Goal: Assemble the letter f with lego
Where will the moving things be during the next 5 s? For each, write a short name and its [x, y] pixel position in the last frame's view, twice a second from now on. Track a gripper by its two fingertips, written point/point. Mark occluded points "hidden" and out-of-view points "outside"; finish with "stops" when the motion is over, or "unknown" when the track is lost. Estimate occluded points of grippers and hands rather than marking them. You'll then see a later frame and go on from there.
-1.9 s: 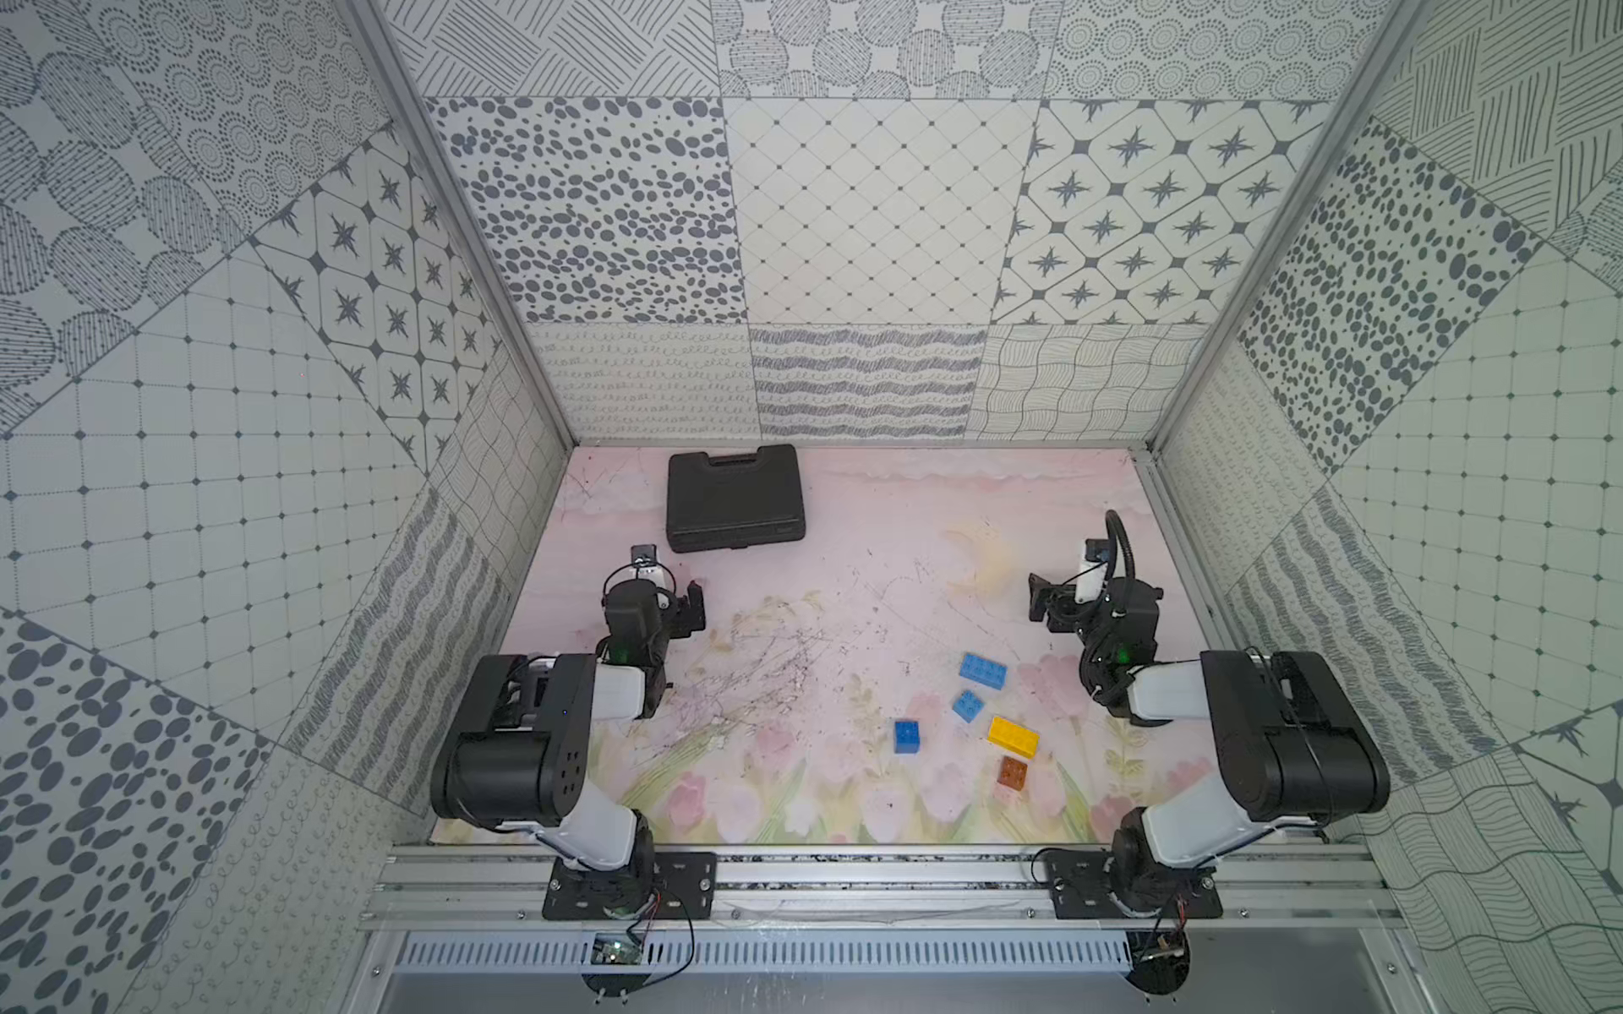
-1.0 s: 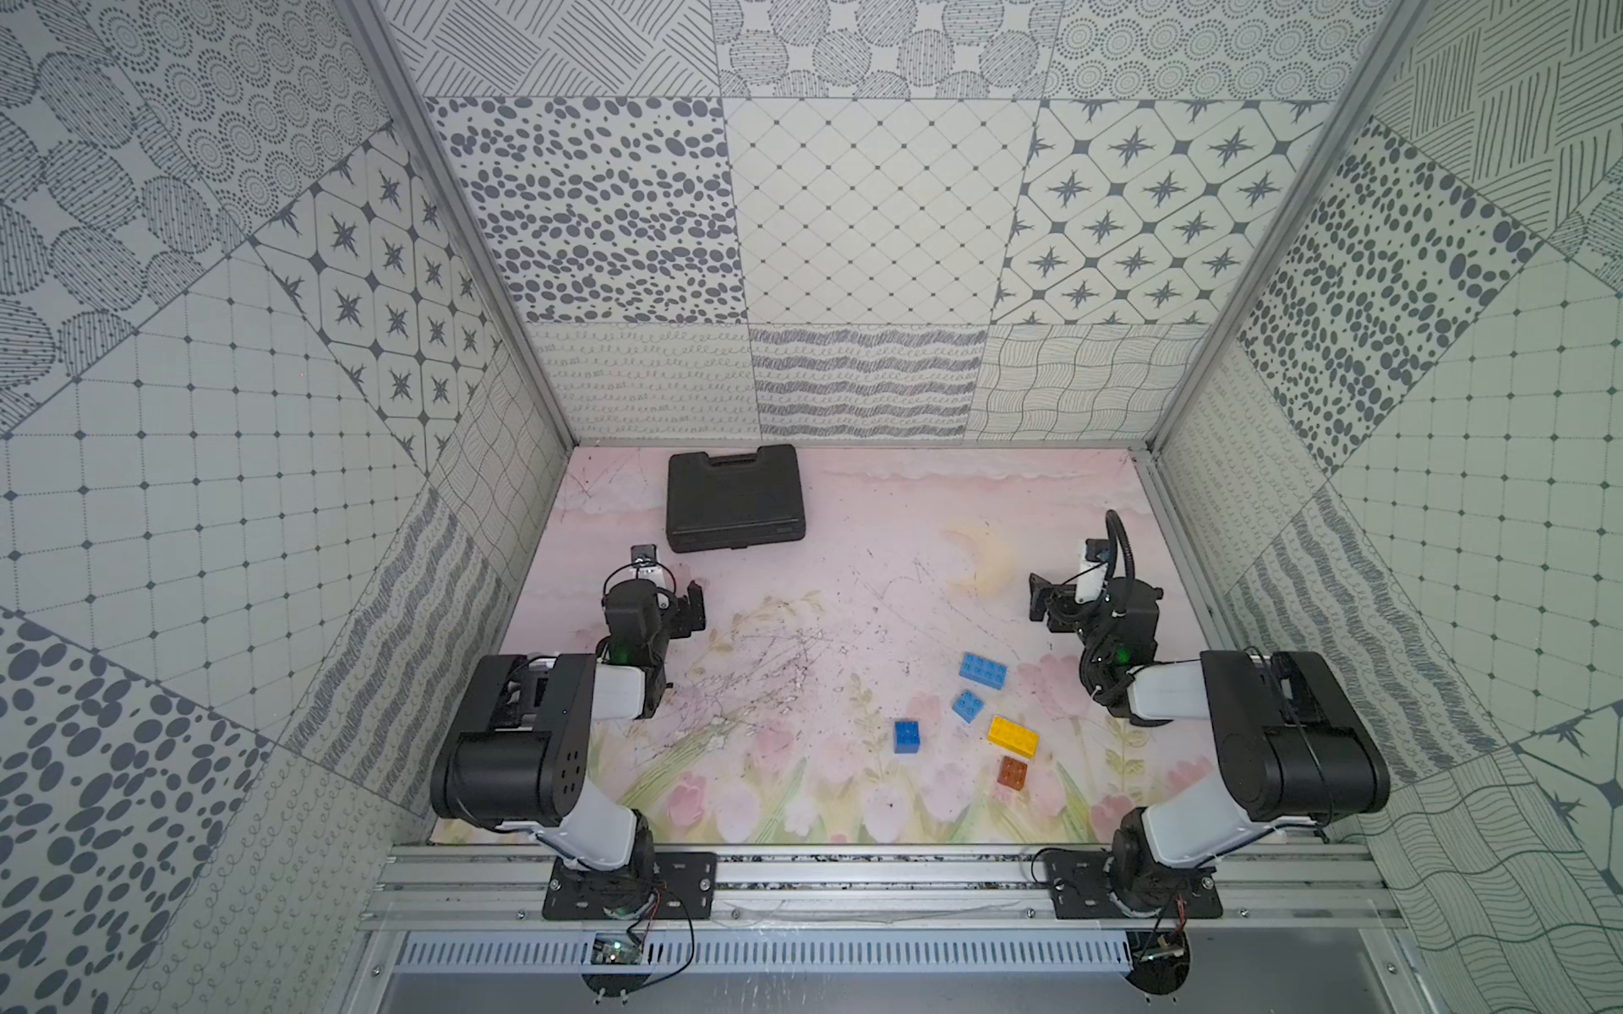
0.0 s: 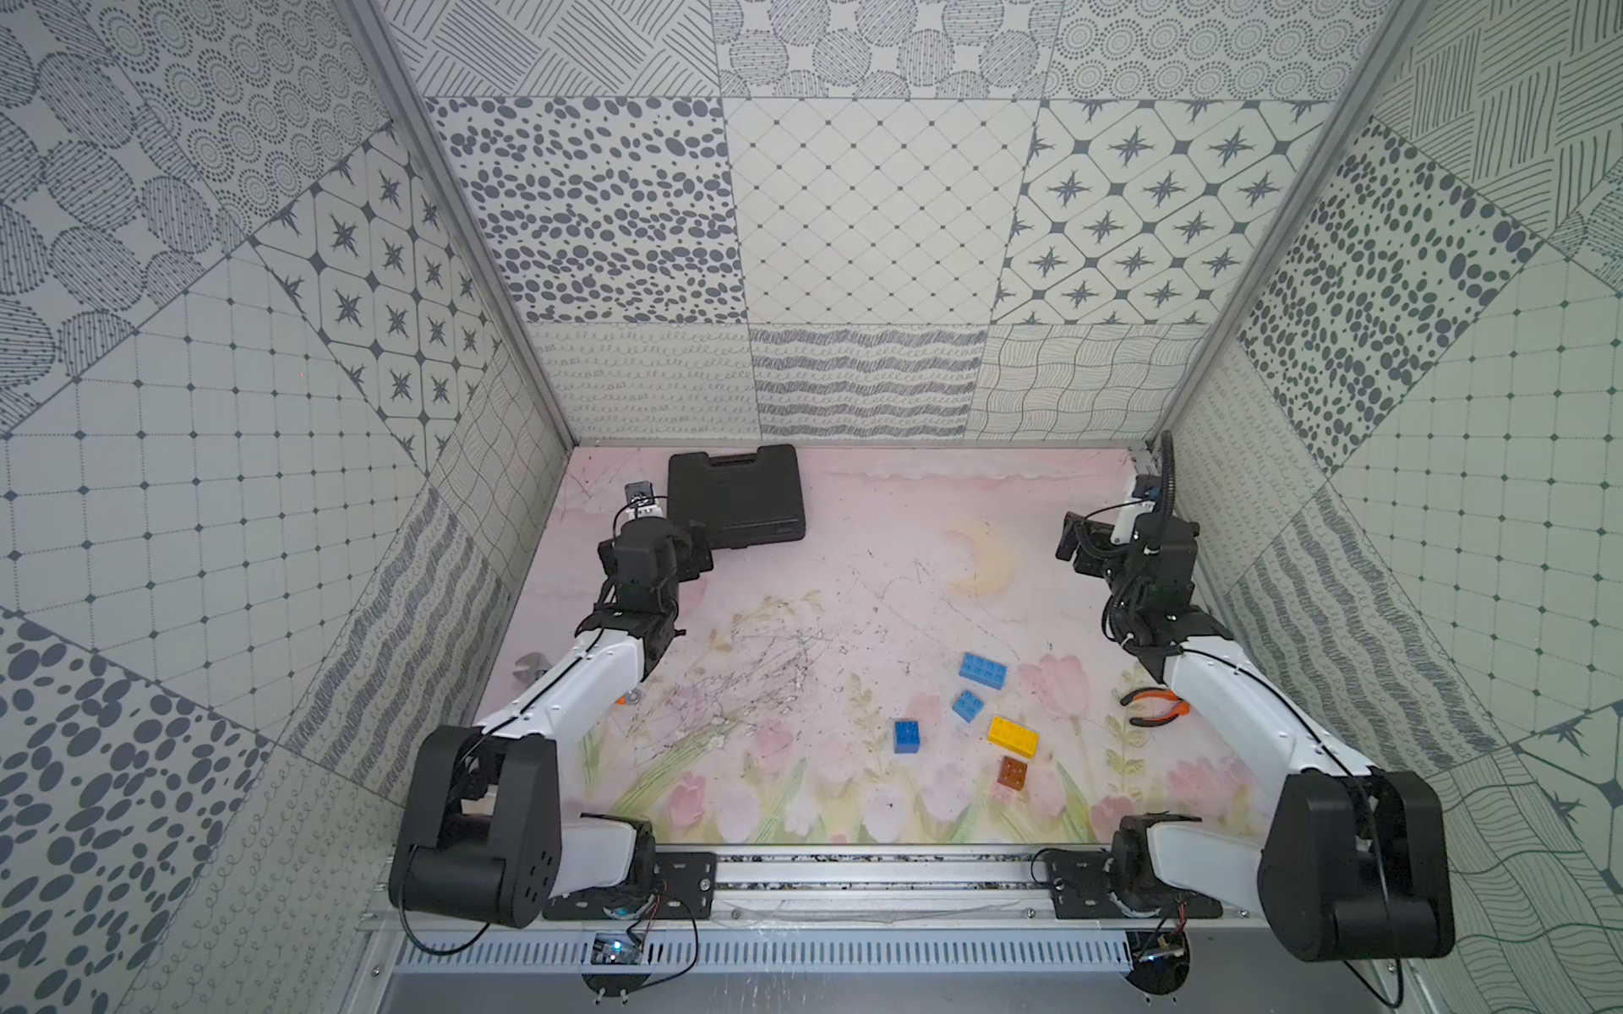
dark blue square brick: [905, 735] [905, 735] [905, 735] [905, 735] hidden hidden hidden hidden hidden hidden [860, 629]
robot's left gripper: [626, 538]/[691, 527] [684, 523]/[751, 516] [698, 550]/[765, 545] [680, 553]/[749, 547] [676, 555]/[746, 549] [676, 556]/[746, 550] [677, 559]/[747, 554] [681, 569]/[749, 563] [686, 586]/[752, 578] stops
robot's right gripper: [1066, 517]/[1128, 530] [952, 578]/[1011, 575] [880, 688]/[931, 676] [883, 719]/[920, 715] [883, 729]/[920, 726] [893, 739]/[916, 737] [890, 680]/[910, 677] [856, 631]/[874, 624] [855, 639]/[869, 628] [851, 641]/[871, 622] [871, 621]/[905, 595]

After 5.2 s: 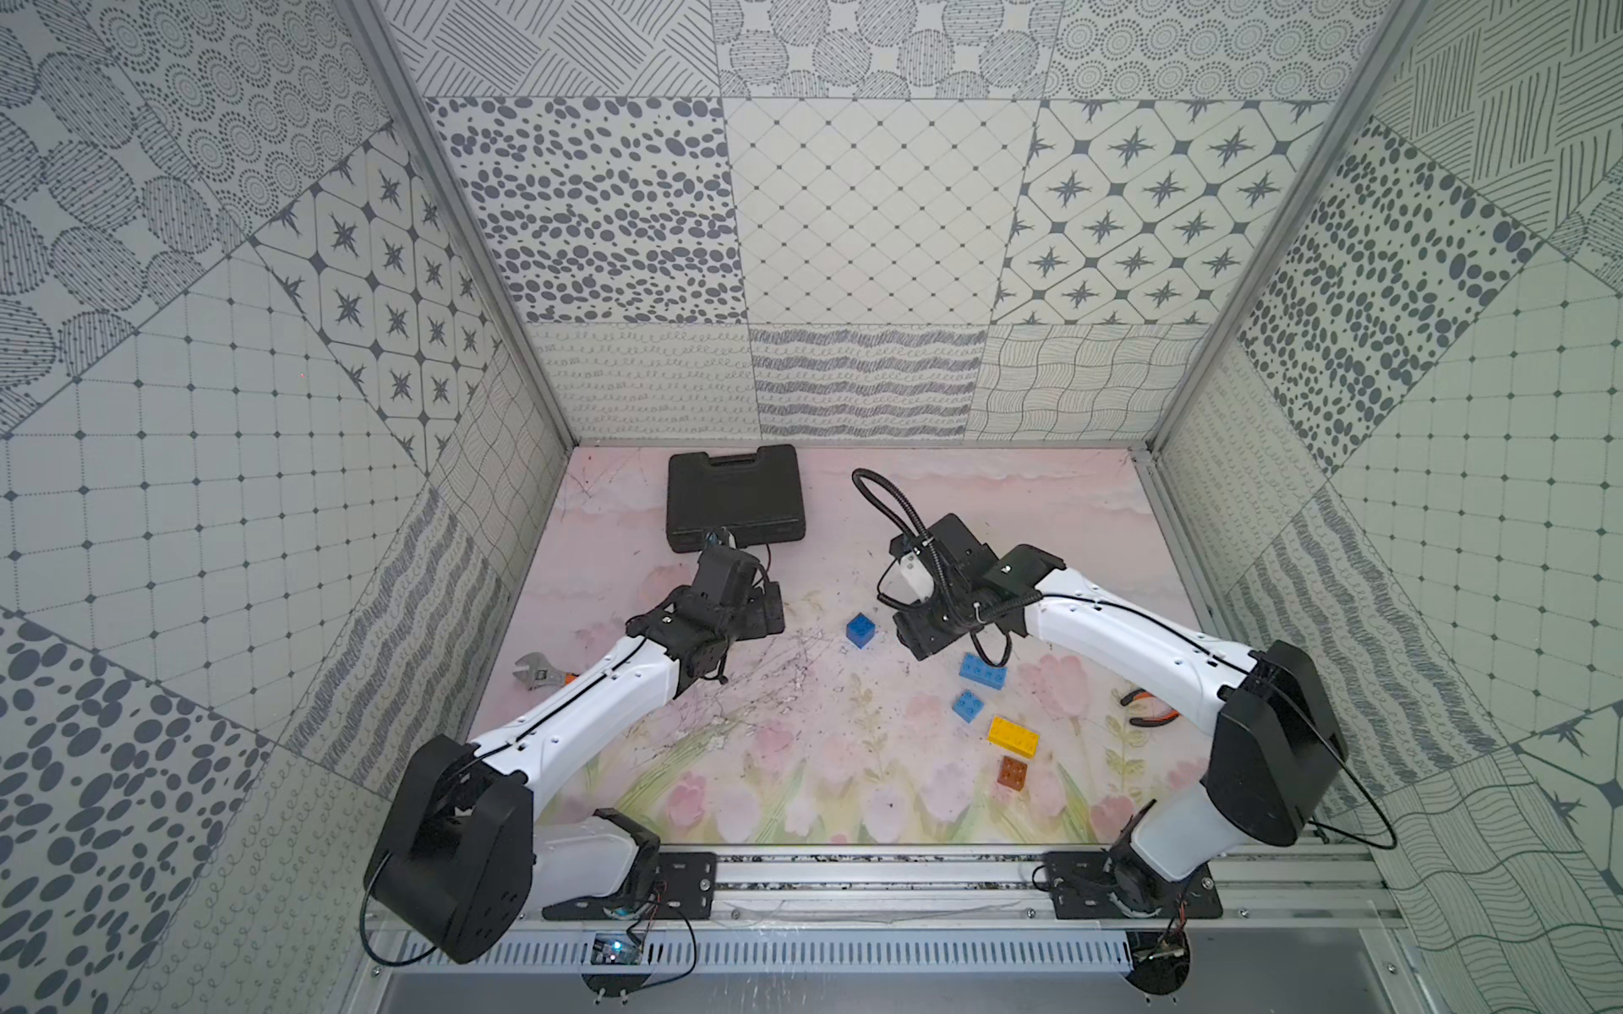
robot's left gripper: [709, 604]/[772, 597] [727, 625]/[787, 620] [746, 619]/[803, 617] [781, 629]/[834, 642] [785, 633]/[837, 649] stops
robot's right gripper: [899, 637]/[936, 614] [941, 697]/[979, 678] [945, 709]/[979, 693] [945, 717]/[978, 702] [949, 718]/[975, 707] [952, 717]/[970, 709] [894, 635]/[911, 626] [870, 616]/[884, 605] [897, 638]/[912, 627] [907, 631]/[924, 621] [907, 633]/[931, 619]

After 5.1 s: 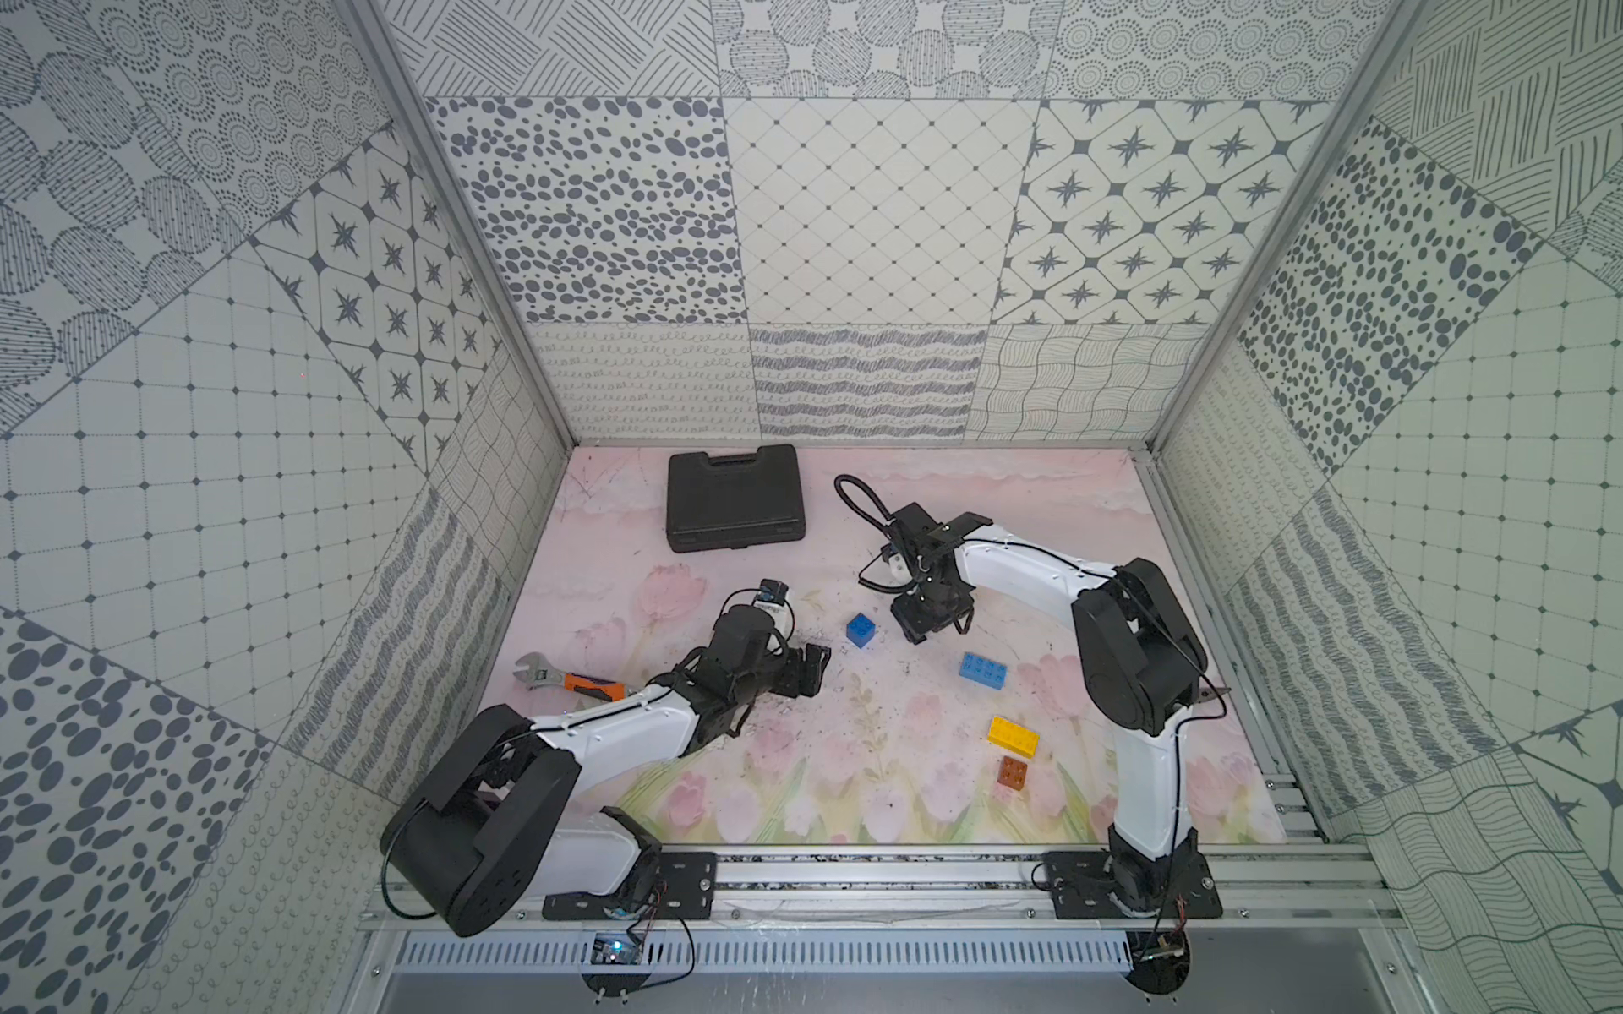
long light blue brick: [981, 669] [981, 669] [980, 672] [980, 674] [981, 674] [979, 674] [979, 674] [975, 665] [947, 620] [890, 600] [868, 614]
robot's right gripper: [910, 636]/[939, 620] [955, 674]/[996, 654] [961, 675]/[994, 660] [963, 674]/[990, 662] [969, 686]/[994, 676] [968, 683]/[990, 675] [968, 683]/[992, 673] [971, 677]/[988, 670] [938, 608]/[955, 600] [879, 611]/[894, 601] [857, 630]/[870, 617]

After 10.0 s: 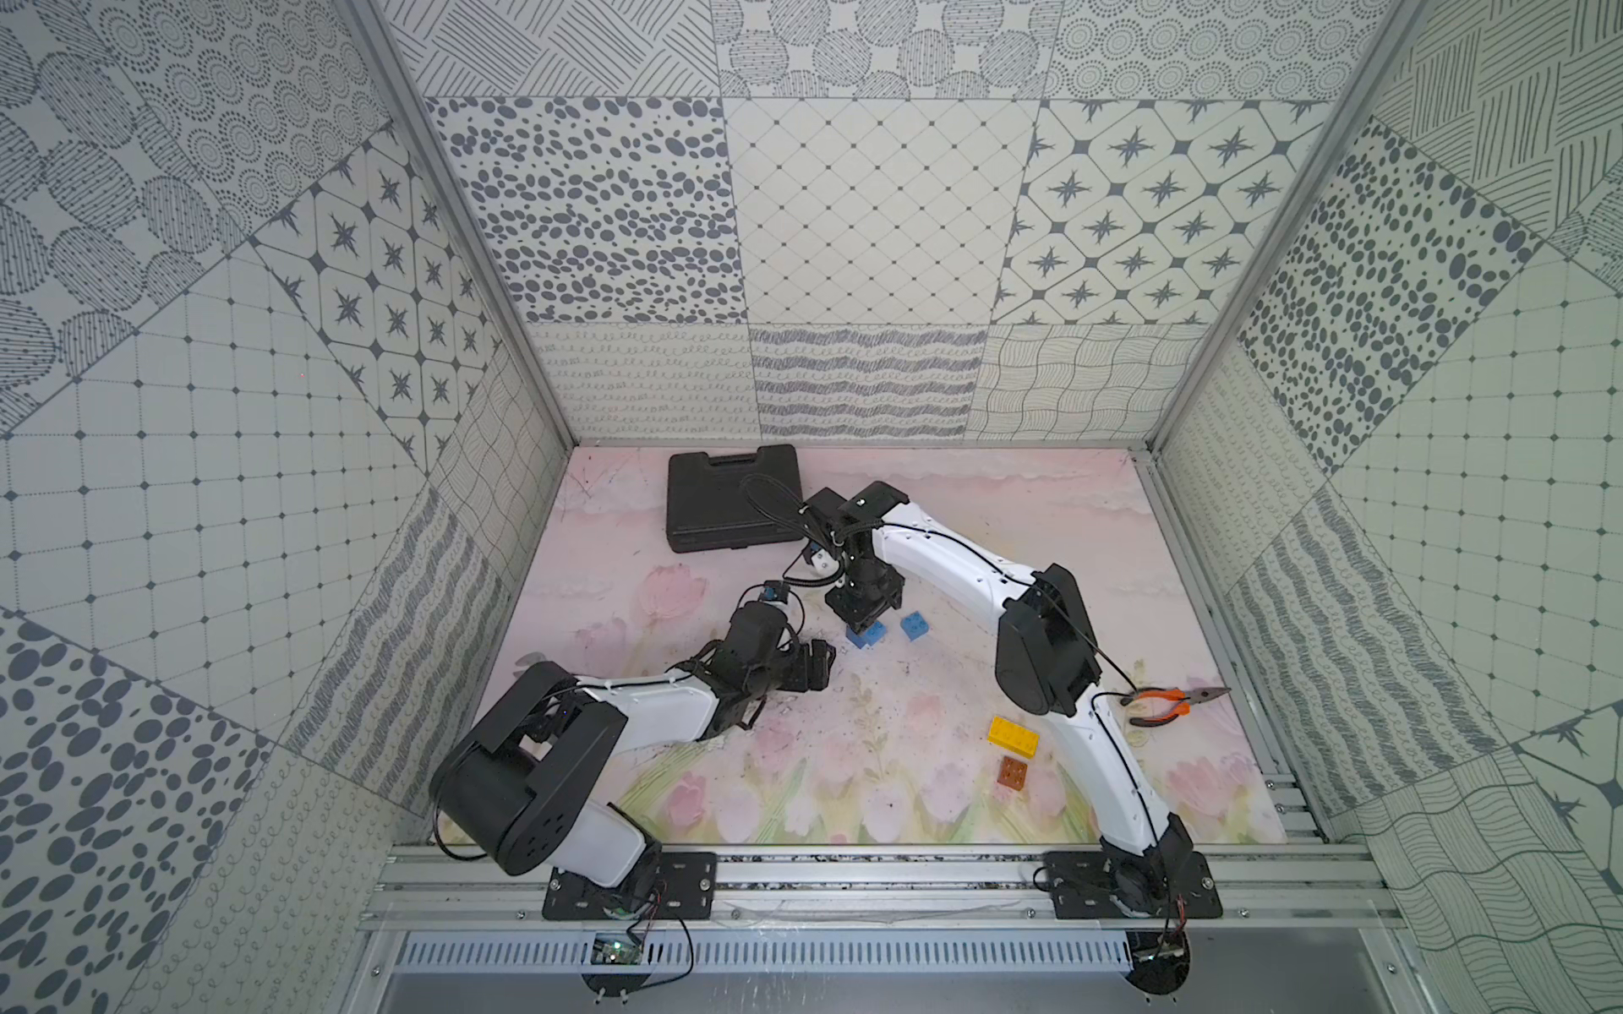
robot's right gripper: [855, 632]/[869, 620] [854, 626]/[868, 613] [853, 628]/[867, 616] [855, 632]/[869, 620] [855, 633]/[869, 621] [856, 633]/[871, 621] [857, 631]/[872, 620] [859, 631]/[883, 614] [860, 616]/[892, 594] [914, 641]/[954, 618] [902, 632]/[935, 617]

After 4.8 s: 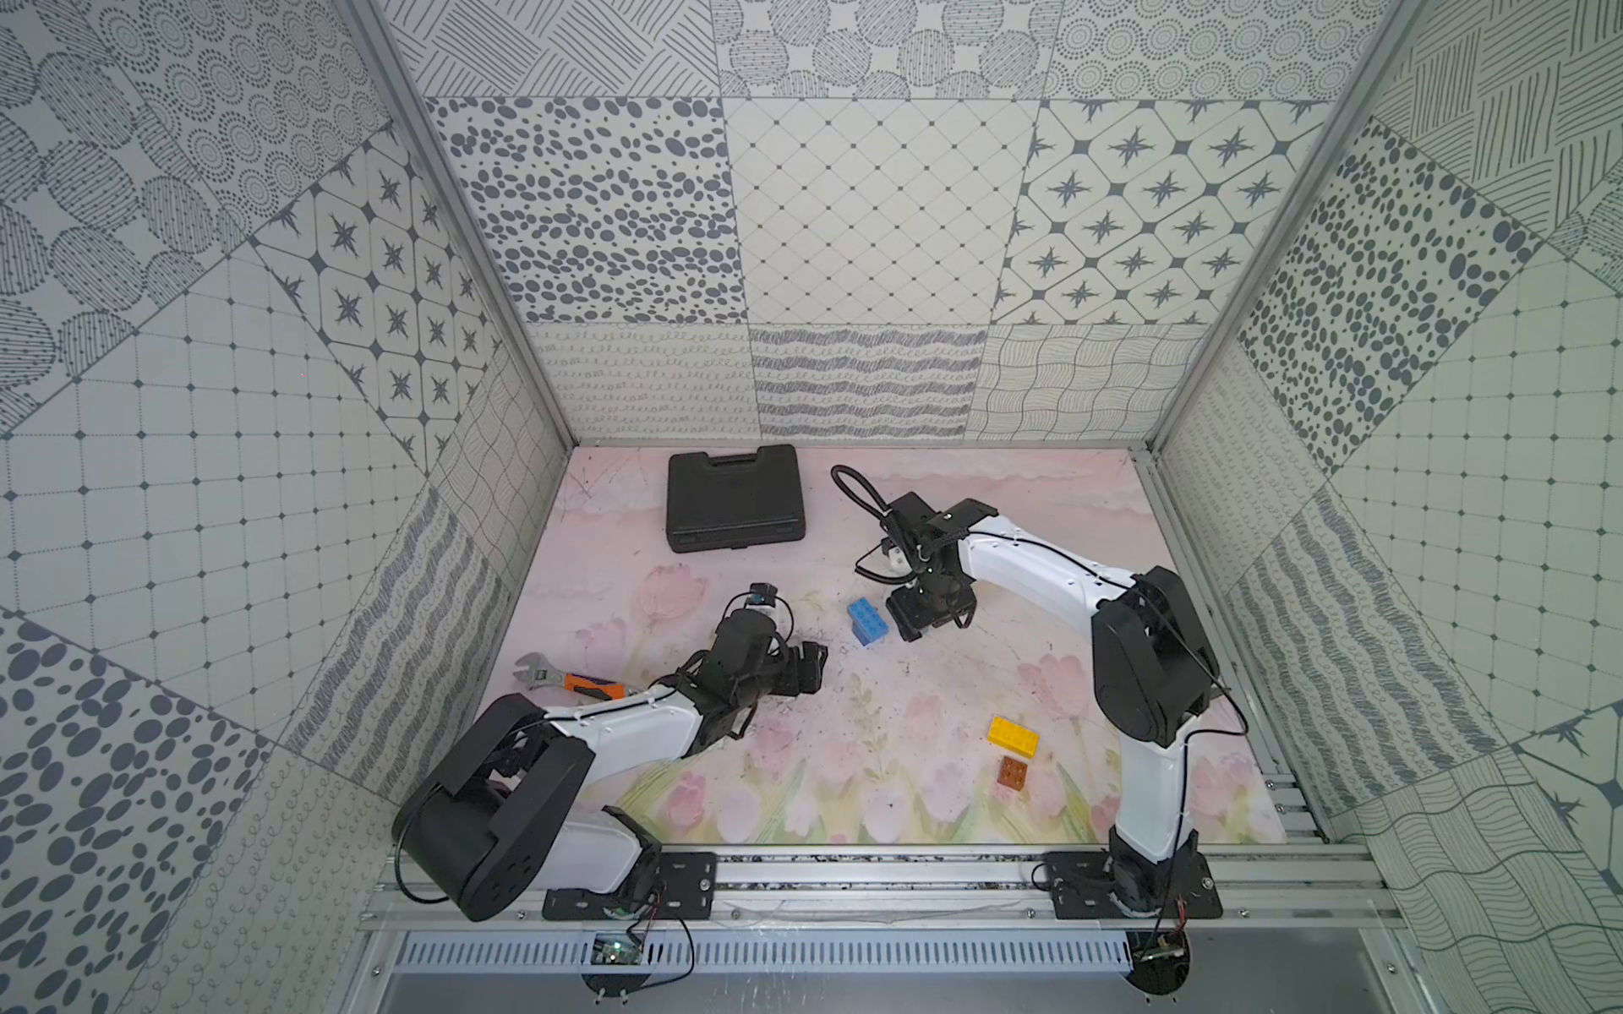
robot's right gripper: [906, 635]/[941, 618] [900, 625]/[928, 613] [901, 629]/[923, 619] [904, 633]/[921, 626] [892, 603]/[909, 595] [863, 605]/[879, 595] [862, 619]/[878, 608] stops

